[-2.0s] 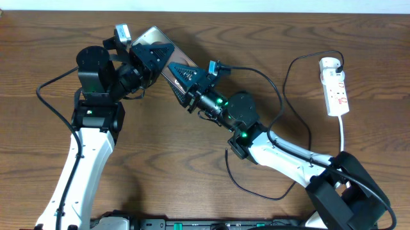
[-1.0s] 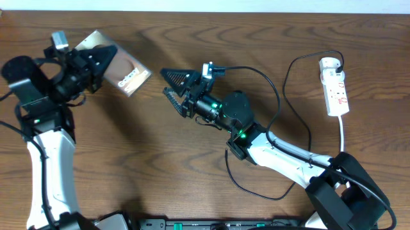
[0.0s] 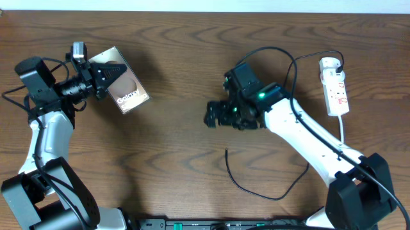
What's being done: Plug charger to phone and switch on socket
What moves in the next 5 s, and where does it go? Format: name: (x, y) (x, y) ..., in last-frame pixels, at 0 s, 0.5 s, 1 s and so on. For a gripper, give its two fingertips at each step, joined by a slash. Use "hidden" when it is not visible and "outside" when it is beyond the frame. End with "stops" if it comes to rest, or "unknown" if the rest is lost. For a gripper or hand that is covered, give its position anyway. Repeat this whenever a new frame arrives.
black charger cable: (306, 127) (306, 127) (306, 127) (306, 127) (306, 127) (306, 127) (306, 126) (297, 125) (270, 129) (266, 128) (263, 127)
robot's right gripper: (206, 122)/(235, 124) (218, 149)/(239, 149) (221, 154)/(239, 155) (222, 156)/(237, 158) (224, 157)/(232, 158) (225, 159)/(229, 159) (226, 159)/(226, 159) (198, 139)/(198, 139) (166, 150)/(166, 150) (164, 148)/(164, 148) (153, 135)/(153, 135)

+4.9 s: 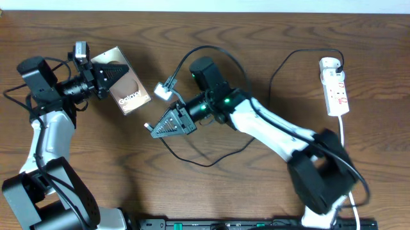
Galaxy smartphone: (121, 80) (121, 80) (120, 80) (120, 80) (120, 80) (120, 80) (120, 80) (120, 80) (125, 80) (130, 80) (132, 80)
black charger cable: (263, 127) (264, 127) (273, 126) (292, 124) (303, 124) (305, 125) (299, 123) (278, 125) (270, 125) (266, 125) (265, 125)
robot's left gripper: (127, 68)/(127, 68) (127, 67)/(126, 67) (127, 67)/(126, 67) (126, 67)/(126, 66) (126, 67)/(126, 66) (126, 67)/(126, 66) (126, 67)/(126, 66) (126, 67)/(126, 66) (131, 67)/(131, 66) (138, 68)/(138, 67) (138, 67)/(138, 66)
robot's right gripper: (152, 134)/(152, 134) (156, 130)/(156, 130) (170, 120)/(170, 120) (222, 141)/(222, 141) (230, 144)/(230, 144) (233, 153)/(233, 153) (216, 142)/(216, 142) (172, 129)/(172, 129) (158, 126)/(158, 126) (157, 124)/(157, 124) (155, 121)/(155, 121)

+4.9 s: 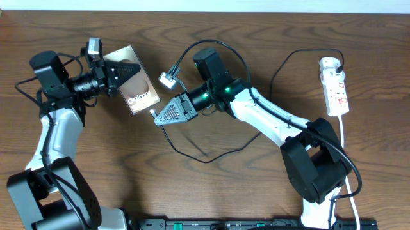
Galaxy smartphone: (131, 80) (136, 79) (137, 79) (137, 79) (137, 78) (137, 77) (135, 75) (132, 72) (130, 69) (127, 64) (123, 58)
robot's left gripper: (138, 67)/(138, 67) (144, 67)/(143, 66) (144, 66)/(144, 66) (144, 66)/(144, 66) (144, 66)/(144, 65) (143, 64)/(143, 64) (142, 63)/(142, 63) (140, 61)/(140, 60) (139, 59)/(139, 58) (133, 50)/(133, 49) (129, 46)/(129, 46)
robot's right gripper: (156, 122)/(156, 122) (155, 121)/(155, 121) (155, 121)/(155, 121) (157, 119)/(157, 119) (157, 119)/(157, 119) (159, 116)/(159, 116) (158, 113)/(158, 113) (155, 106)/(155, 106) (154, 104)/(154, 104) (153, 95)/(153, 95) (154, 84)/(154, 84)

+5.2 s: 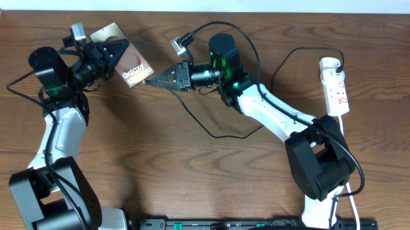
Galaxy smartphone: (122, 56) (120, 53) (119, 50) (118, 49) (116, 50) (114, 50) (112, 50) (104, 51) (102, 51) (104, 52) (107, 52)
black charger cable: (263, 125) (259, 124) (254, 124) (252, 123) (252, 123) (251, 123) (252, 122) (256, 121) (252, 124) stops
robot's left gripper: (127, 42)/(127, 42) (123, 39)/(123, 38) (121, 37)/(121, 36) (125, 36)/(125, 35) (117, 37)/(117, 37) (116, 37)/(116, 37) (116, 37)/(116, 37) (103, 38)/(103, 37) (104, 39)/(104, 38) (107, 39)/(106, 38) (113, 39)/(113, 38)
robot's right gripper: (153, 81)/(153, 81) (153, 78)/(153, 78) (148, 80)/(148, 80) (144, 81)/(144, 81) (145, 81)/(145, 81) (145, 81)/(145, 81) (146, 81)/(146, 81) (152, 79)/(152, 79) (155, 85)/(155, 85) (150, 84)/(150, 84) (148, 81)/(148, 81)

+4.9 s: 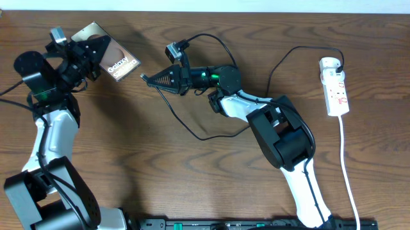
Galaxy smartphone: (106, 52) (114, 51) (115, 51) (116, 51) (116, 51) (116, 51) (116, 51) (116, 51) (114, 51) stops
robot's left gripper: (110, 39)/(109, 38) (117, 38)/(117, 38) (118, 38)/(118, 38) (119, 38)/(119, 37) (119, 38)/(119, 37) (119, 38)/(119, 37) (119, 38)/(119, 37) (119, 38)/(119, 37) (118, 38)/(118, 37) stops
robot's right gripper: (149, 82)/(149, 82) (148, 80)/(148, 80) (146, 83)/(146, 83) (146, 83)/(146, 83) (146, 83)/(146, 83) (147, 81)/(147, 81) (147, 80)/(147, 80) (147, 80)/(147, 80) (145, 80)/(145, 80) (144, 79)/(144, 79) (141, 79)/(141, 79)

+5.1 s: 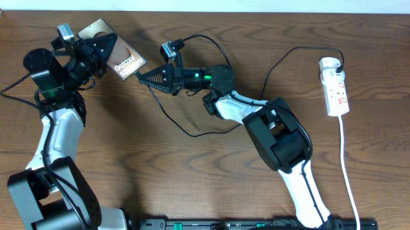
Galaxy smartphone: (112, 49) (113, 50) (110, 53) (108, 59) (113, 64) (115, 68) (119, 72) (130, 87) (144, 104) (155, 119) (156, 121)
black charger cable: (242, 123) (242, 123) (241, 124) (242, 123) (246, 122) (246, 122) (247, 123) (253, 129) (261, 136) (267, 142) (268, 142)
robot's left gripper: (116, 37)/(116, 36) (117, 38)/(117, 37) (118, 42)/(118, 41) (113, 46)/(113, 46) (119, 51)/(119, 51) (124, 57)/(123, 56) (126, 59)/(126, 59) (151, 91)/(151, 90) (153, 110)/(154, 109) (157, 113)/(157, 112) (156, 117)/(161, 113)
robot's right gripper: (141, 79)/(141, 79) (141, 80)/(141, 80) (143, 69)/(139, 81) (142, 73)/(146, 89) (177, 56)/(179, 69) (194, 76)/(204, 93) (226, 78)/(254, 86) (259, 83)/(293, 90) (262, 89)/(297, 96) stops

